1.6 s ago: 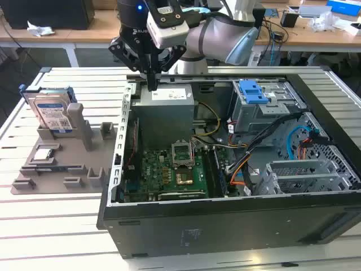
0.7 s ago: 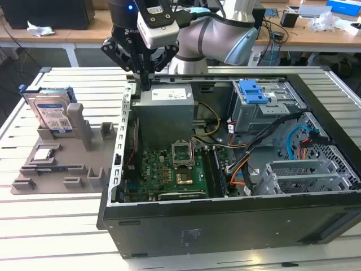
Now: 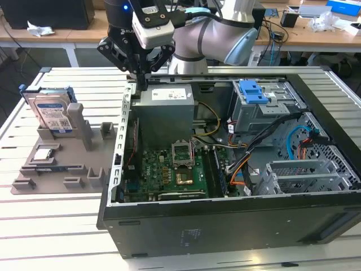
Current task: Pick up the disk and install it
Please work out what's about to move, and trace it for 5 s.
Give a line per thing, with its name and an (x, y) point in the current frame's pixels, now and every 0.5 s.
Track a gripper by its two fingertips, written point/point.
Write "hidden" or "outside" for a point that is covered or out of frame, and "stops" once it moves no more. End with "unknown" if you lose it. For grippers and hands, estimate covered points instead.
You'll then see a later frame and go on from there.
black two-finger gripper: (140, 91)/(145, 90) (131, 91)/(136, 90) (123, 91)/(128, 90) (115, 91)/(120, 91) (105, 91)/(110, 91) (96, 92)/(102, 91) (89, 92)/(95, 91) (82, 92)/(87, 91) (74, 92)/(79, 91) (68, 92)/(73, 91) (61, 93)/(66, 91)

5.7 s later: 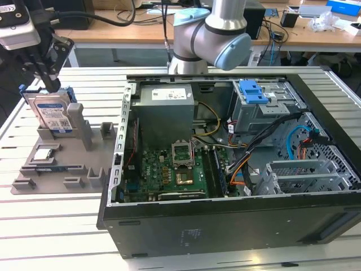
black two-finger gripper: (51, 93)/(56, 91) (42, 93)/(48, 92) (34, 93)/(39, 92) (25, 93)/(31, 92) (16, 94)/(23, 92) outside outside outside outside outside outside

